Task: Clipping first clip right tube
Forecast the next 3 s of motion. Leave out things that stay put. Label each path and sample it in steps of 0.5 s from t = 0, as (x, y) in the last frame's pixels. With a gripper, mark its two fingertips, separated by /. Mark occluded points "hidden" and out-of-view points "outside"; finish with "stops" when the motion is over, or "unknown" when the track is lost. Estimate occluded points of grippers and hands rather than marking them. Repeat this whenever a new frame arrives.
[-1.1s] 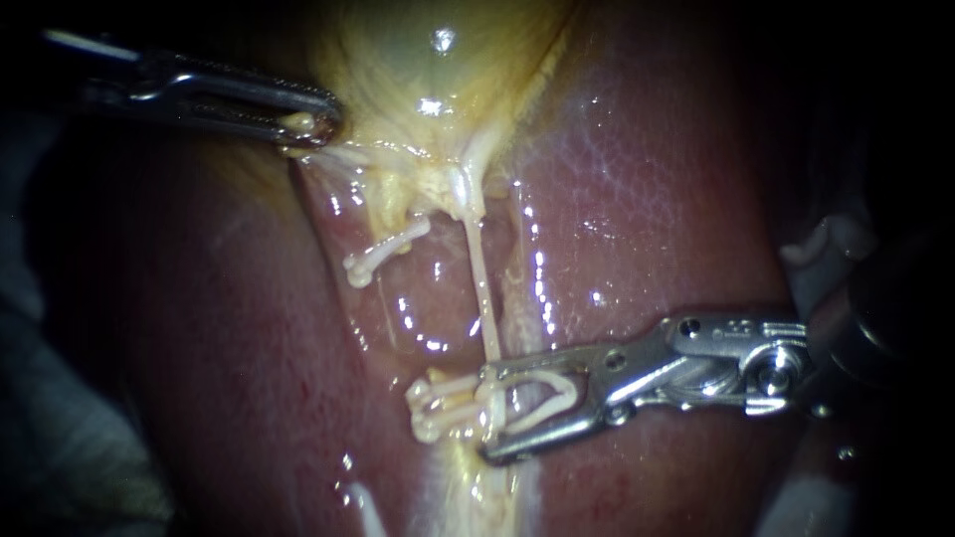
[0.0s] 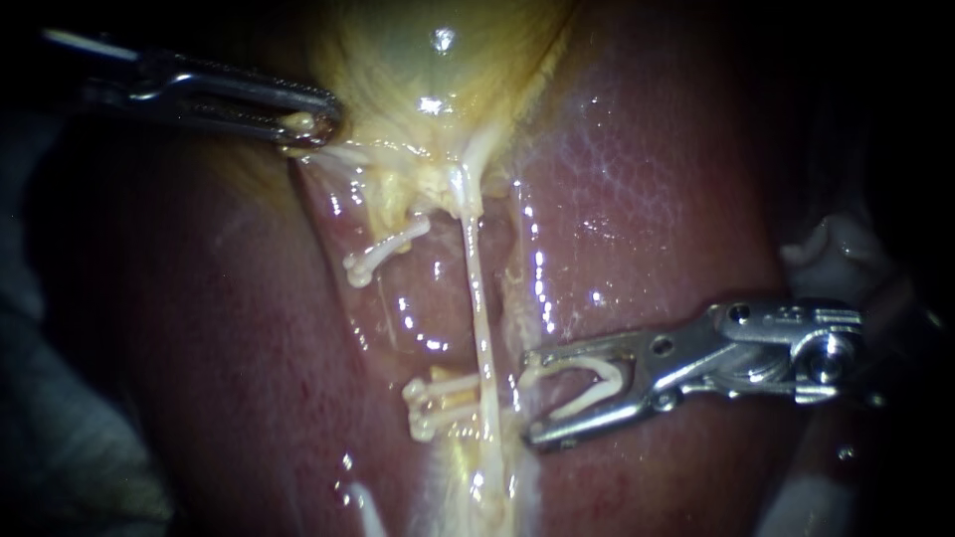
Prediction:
white surgical clip: (576, 389) (546, 384) (516, 379) (503, 394) (495, 424) (488, 417) (480, 410)
right gripper: (525, 358)/(528, 440) (496, 352)/(497, 431) (467, 346)/(466, 422) (452, 361)/(451, 442) (446, 391)/(443, 479) (432, 404)/(432, 457) (418, 416)/(421, 436)

